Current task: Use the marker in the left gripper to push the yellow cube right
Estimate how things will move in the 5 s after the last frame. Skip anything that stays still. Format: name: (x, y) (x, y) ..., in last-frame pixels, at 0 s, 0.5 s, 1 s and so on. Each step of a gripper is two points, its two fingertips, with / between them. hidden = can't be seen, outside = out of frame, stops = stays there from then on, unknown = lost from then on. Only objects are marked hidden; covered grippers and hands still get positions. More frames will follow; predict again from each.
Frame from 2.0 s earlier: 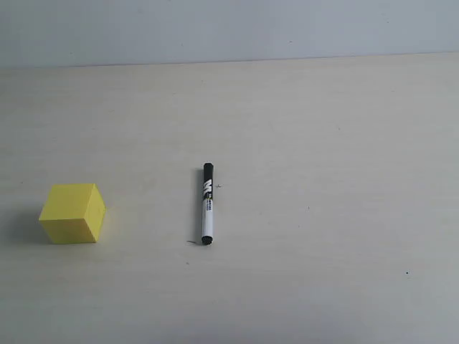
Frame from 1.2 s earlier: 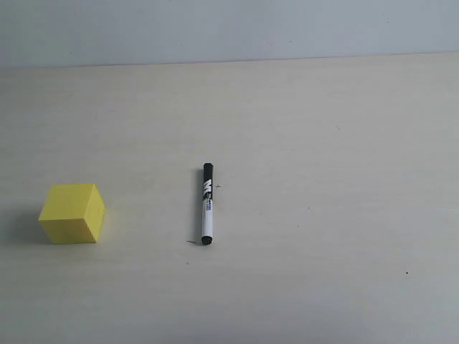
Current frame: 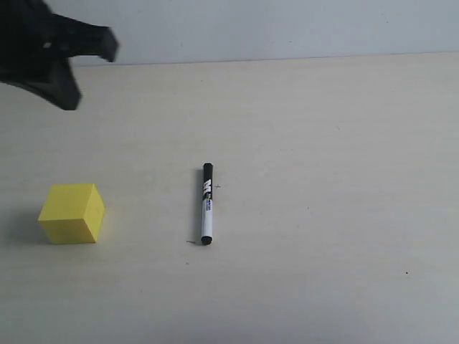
robot's left gripper: (71, 104)/(71, 104) (191, 156)/(195, 156) (185, 182)/(217, 188) (193, 202)/(225, 207) (194, 213)/(226, 218) (196, 213)/(227, 217) (196, 215)/(227, 219) (196, 216)/(227, 220) (195, 220)/(226, 224) (194, 222)/(225, 226) (200, 228)/(214, 230)

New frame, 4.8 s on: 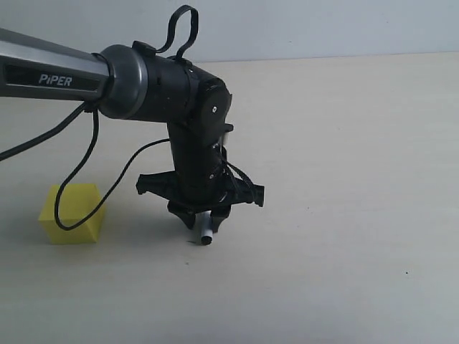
black and white marker: (207, 204) (203, 192) (78, 145) hidden hidden (3, 189) (7, 211) (20, 213) (33, 214) (39, 213) (60, 216)
yellow cube: (72, 214) (72, 214) (72, 214) (72, 214) (72, 214) (72, 214) (72, 214) (89, 214) (105, 215) (118, 215) (139, 217)
robot's left gripper: (194, 227)/(220, 231) (199, 218)/(214, 221) (93, 131)/(111, 137) outside outside outside outside outside outside (10, 204)/(2, 217) (53, 201)/(45, 213)

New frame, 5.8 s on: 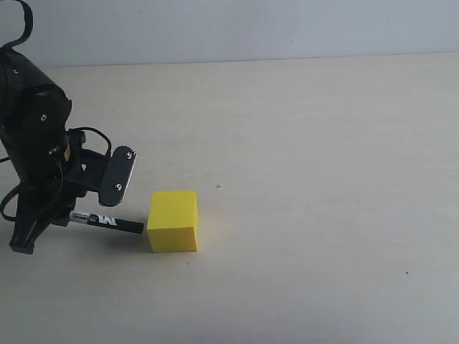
black and white marker: (95, 220) (141, 206) (124, 205) (138, 229) (133, 224) (128, 219) (128, 218) (135, 222) (127, 213) (147, 222) (168, 231)
yellow cube: (173, 221) (215, 221) (220, 221) (229, 225) (233, 226) (237, 226) (239, 226) (239, 226) (239, 226) (239, 226) (244, 227)
robot's left gripper: (68, 211)/(61, 225) (113, 202)/(109, 216) (97, 202)/(93, 216) (108, 221)/(102, 236) (132, 230)/(127, 244) (103, 218)/(98, 232) (96, 220)/(94, 234) (106, 223)/(104, 237) (98, 213)/(96, 227) (110, 227)/(108, 241) (151, 231)/(149, 245)

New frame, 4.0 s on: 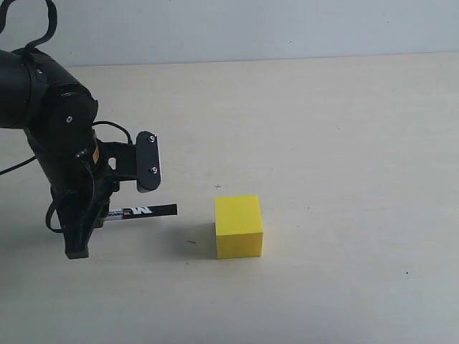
black and white marker: (127, 213) (147, 222) (168, 231) (194, 232) (224, 238) (283, 216) (263, 225) (243, 225) (191, 163) (212, 183) (217, 171)
yellow cube: (239, 226) (239, 226) (244, 227) (314, 229) (337, 230) (361, 228) stops
robot's left gripper: (98, 213)/(96, 227) (110, 227)/(108, 241) (151, 231)/(149, 245) (170, 231)/(169, 246) (230, 233)/(230, 248) (255, 219)/(256, 233) (237, 227)/(238, 241) (218, 224)/(219, 238) (177, 182)/(187, 189) (211, 210)/(225, 209) (218, 198)/(232, 195)

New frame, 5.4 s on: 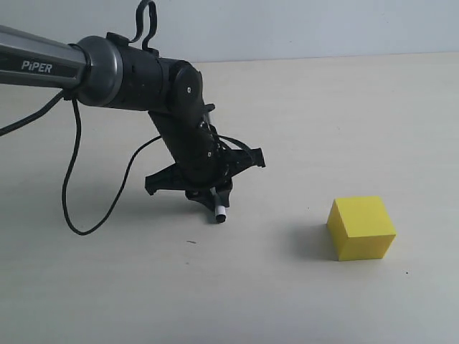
robot's left gripper: (217, 212)/(230, 209) (197, 211)/(244, 203) (203, 141)/(207, 141) (168, 101)/(168, 101) (104, 72)/(104, 72) (104, 73)/(104, 73) (104, 73)/(104, 73) (104, 73)/(104, 73) (104, 73)/(104, 73) outside outside

